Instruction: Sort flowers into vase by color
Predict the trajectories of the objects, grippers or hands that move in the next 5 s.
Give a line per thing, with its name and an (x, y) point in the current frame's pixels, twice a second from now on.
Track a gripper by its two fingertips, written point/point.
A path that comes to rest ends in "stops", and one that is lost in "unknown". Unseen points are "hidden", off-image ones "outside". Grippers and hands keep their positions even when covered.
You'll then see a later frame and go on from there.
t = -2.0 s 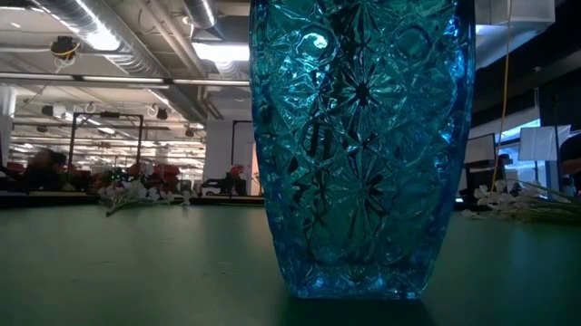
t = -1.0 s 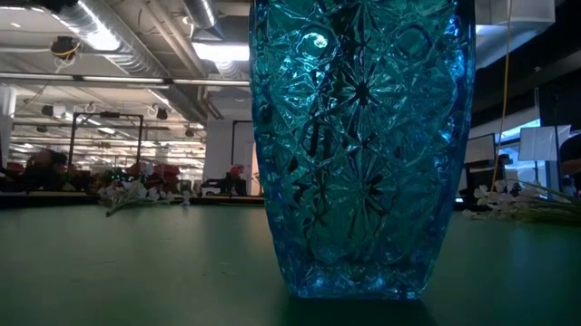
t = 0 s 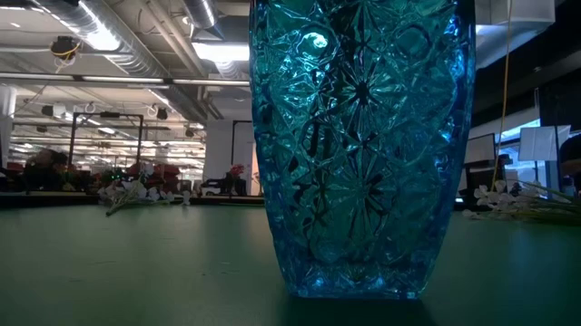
white flower sprig: (143, 195) (143, 195) (143, 195) (143, 195) (143, 195) (143, 195) (143, 195) (143, 195) (145, 191) (155, 173) (165, 156)
robot's left gripper: outside outside outside outside outside outside outside outside (134, 146)/(149, 151) (125, 194)/(142, 196) (138, 207)/(139, 207)

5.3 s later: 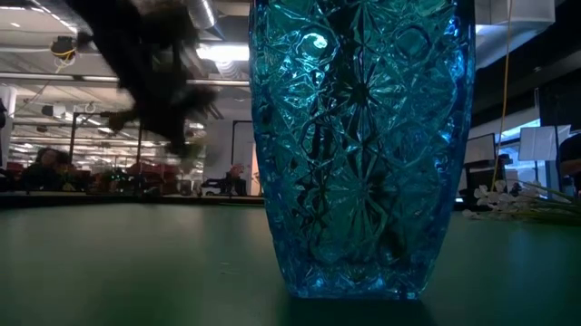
robot's left gripper: (188, 149)/(189, 149) outside outside outside outside outside outside outside outside outside outside

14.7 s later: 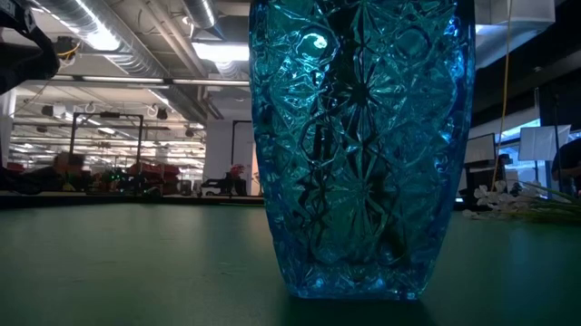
robot's left gripper: outside outside outside outside outside outside outside (124, 35)/(124, 23) (125, 58)/(125, 45) (127, 55)/(124, 38) (151, 63)/(146, 43)
robot's right gripper: outside outside outside outside outside outside outside (332, 38)/(352, 46) (455, 156)/(475, 143) (495, 192)/(518, 179) (551, 189)/(572, 170)

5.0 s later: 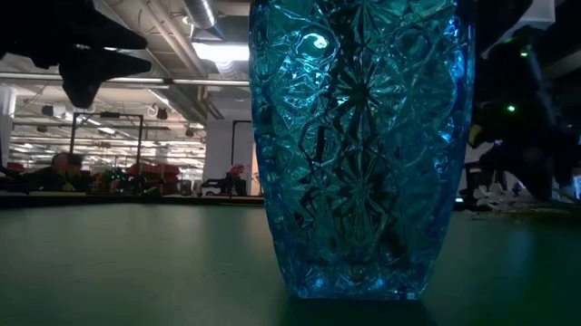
white flower sprig: (525, 203) (507, 204) hidden hidden (226, 41) (217, 41) hidden hidden hidden hidden hidden
robot's left gripper: (151, 63)/(146, 43) (155, 63)/(150, 44) (152, 35)/(140, 12) (204, 11)/outside outside outside outside outside outside outside outside
robot's right gripper: (551, 189)/(572, 170) (567, 217)/(579, 209) (385, 99)/(386, 99) outside outside outside outside outside outside outside outside

